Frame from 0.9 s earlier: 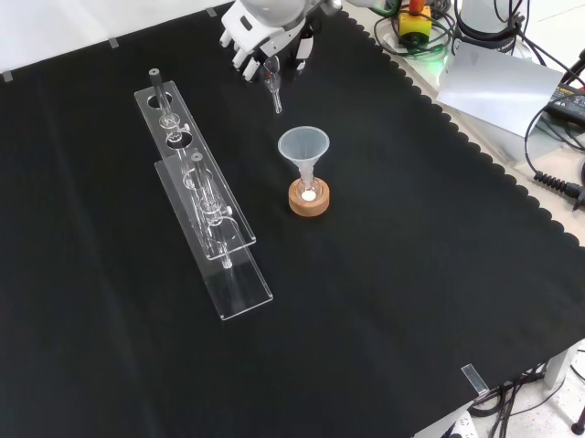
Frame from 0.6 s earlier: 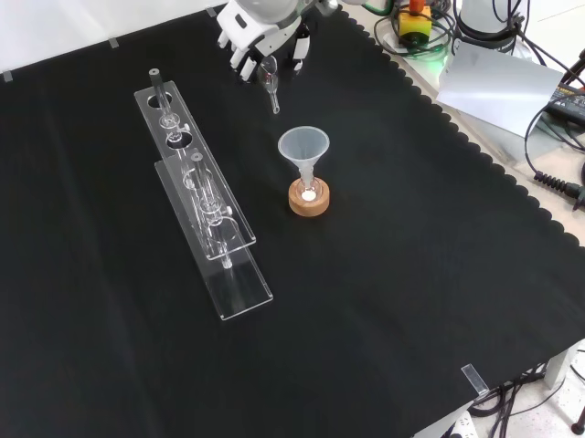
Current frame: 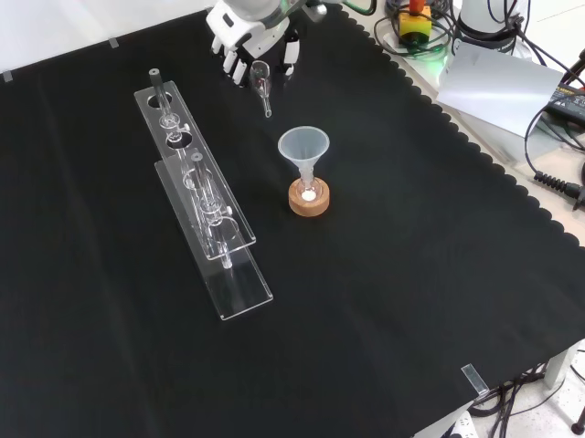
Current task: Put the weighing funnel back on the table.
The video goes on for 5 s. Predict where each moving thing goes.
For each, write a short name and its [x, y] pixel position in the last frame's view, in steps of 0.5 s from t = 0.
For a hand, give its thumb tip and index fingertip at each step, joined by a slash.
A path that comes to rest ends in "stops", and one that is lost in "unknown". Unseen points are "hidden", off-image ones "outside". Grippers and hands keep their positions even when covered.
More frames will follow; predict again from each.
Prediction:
glass weighing funnel: [261, 86] [259, 97] [258, 109] [260, 120] [262, 130] [263, 137] [264, 142] [264, 147] [262, 151] [263, 154] [263, 157]
five-fingered robot hand: [276, 80]/[248, 84] [273, 92]/[246, 96] [271, 105]/[244, 109] [273, 115]/[246, 119] [275, 125]/[249, 129] [276, 133]/[250, 137] [276, 137]/[250, 142] [275, 142]/[250, 147] [274, 145]/[248, 151] [275, 149]/[249, 154] [275, 151]/[249, 157]

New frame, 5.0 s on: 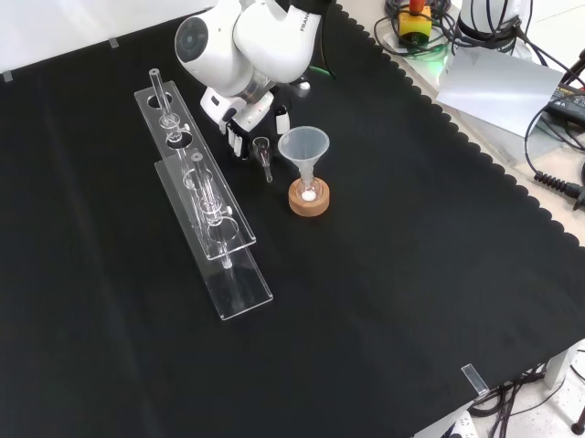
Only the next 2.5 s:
five-fingered robot hand: [275, 151]/[249, 157] [276, 151]/[247, 158] [275, 149]/[241, 157] [274, 144]/[234, 153] [275, 136]/[228, 144] [275, 131]/[224, 139]

